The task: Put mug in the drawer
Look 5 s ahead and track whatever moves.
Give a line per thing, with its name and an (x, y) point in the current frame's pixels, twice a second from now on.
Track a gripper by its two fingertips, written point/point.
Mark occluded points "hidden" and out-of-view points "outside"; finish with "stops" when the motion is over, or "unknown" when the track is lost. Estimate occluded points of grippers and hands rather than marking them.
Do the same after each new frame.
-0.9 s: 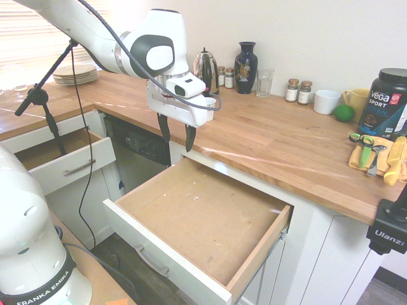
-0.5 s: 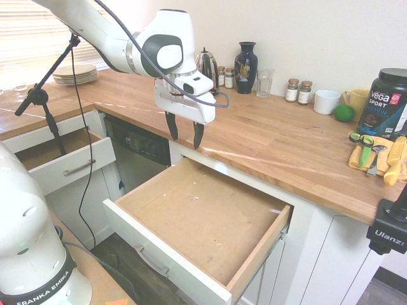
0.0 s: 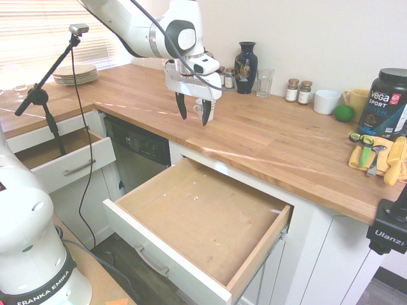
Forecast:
white patterned mug: (205, 109) (205, 109) (205, 109) (205, 109) (206, 109) (206, 110) (206, 110) (206, 110) (208, 109) (209, 104) (210, 98)
gripper: (206, 122)/(188, 117) (209, 107)/(192, 103) (207, 101)/(190, 98) (208, 104)/(192, 101) (209, 114)/(193, 110) (209, 115)/(194, 111) (206, 114)/(197, 112) (204, 114)/(200, 113) (203, 113)/(203, 113) (203, 101)/(203, 101) (208, 94)/(208, 94)

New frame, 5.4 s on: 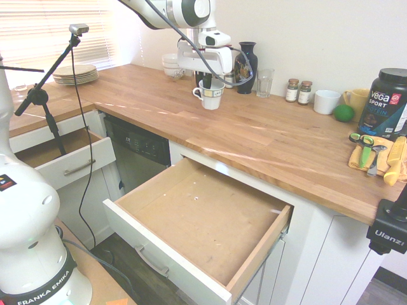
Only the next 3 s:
white patterned mug: (211, 94) (206, 122) (201, 150) (198, 183) (204, 214) (203, 225) (203, 229)
gripper: (205, 99)/(205, 99) (201, 120)/(201, 120) (195, 154)/(195, 154) (188, 187)/(188, 187) (197, 214)/(197, 214) (196, 225)/(196, 225) (197, 226)/(197, 226)

